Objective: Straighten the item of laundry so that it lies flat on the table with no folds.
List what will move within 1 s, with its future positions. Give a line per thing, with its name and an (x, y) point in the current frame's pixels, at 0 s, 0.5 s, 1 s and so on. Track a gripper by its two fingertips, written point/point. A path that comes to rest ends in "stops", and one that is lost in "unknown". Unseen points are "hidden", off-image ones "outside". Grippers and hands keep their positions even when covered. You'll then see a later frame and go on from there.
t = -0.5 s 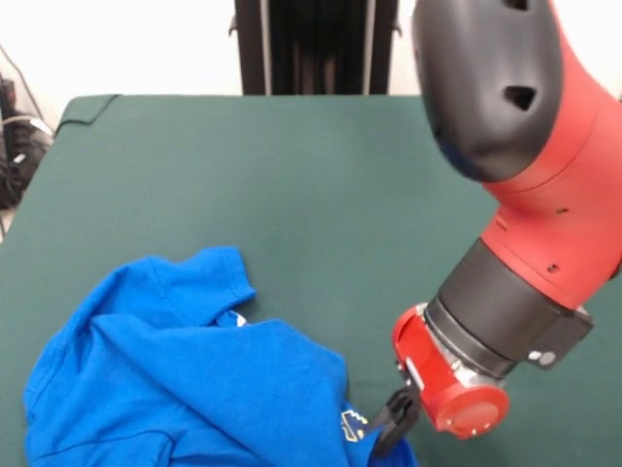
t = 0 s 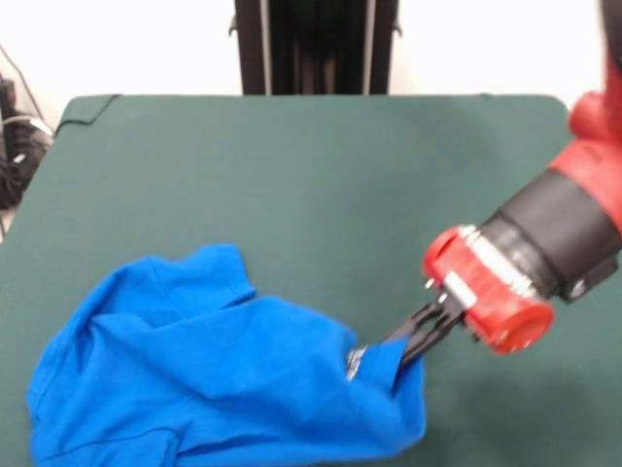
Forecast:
blue t-shirt: (208, 368) (234, 356) (236, 353)
gripper: (382, 367)/(382, 367) (395, 279)/(395, 279) (352, 297)/(352, 297)

